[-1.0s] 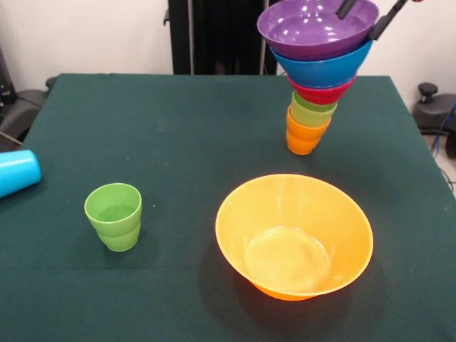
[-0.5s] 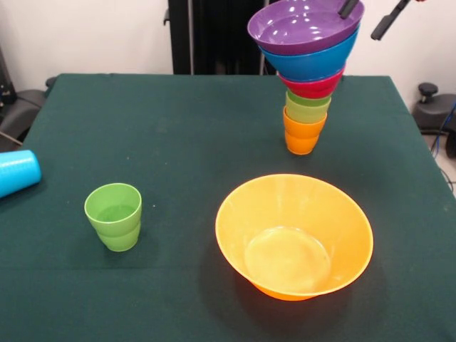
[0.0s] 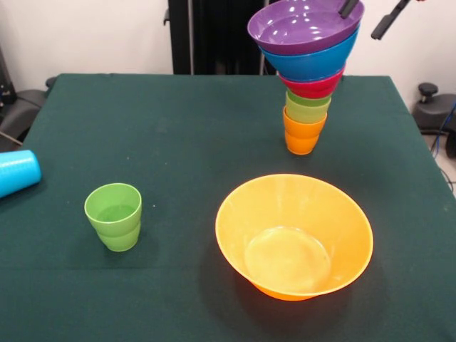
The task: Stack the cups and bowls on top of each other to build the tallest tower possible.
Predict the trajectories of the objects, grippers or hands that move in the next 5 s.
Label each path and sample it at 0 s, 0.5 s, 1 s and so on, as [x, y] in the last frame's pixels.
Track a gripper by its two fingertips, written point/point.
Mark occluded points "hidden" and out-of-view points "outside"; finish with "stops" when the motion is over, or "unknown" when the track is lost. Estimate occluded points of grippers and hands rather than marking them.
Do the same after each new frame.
gripper: [372, 37]/[348, 21] [372, 37]/[348, 21] [373, 37]/[348, 20] [373, 35]/[349, 18] [374, 25]/[348, 9] [380, 20]/[352, 3] [401, 19]/[371, 3] [417, 17]/[386, 2] [419, 19]/[389, 4] [425, 20]/[393, 6] [426, 20]/[394, 6]

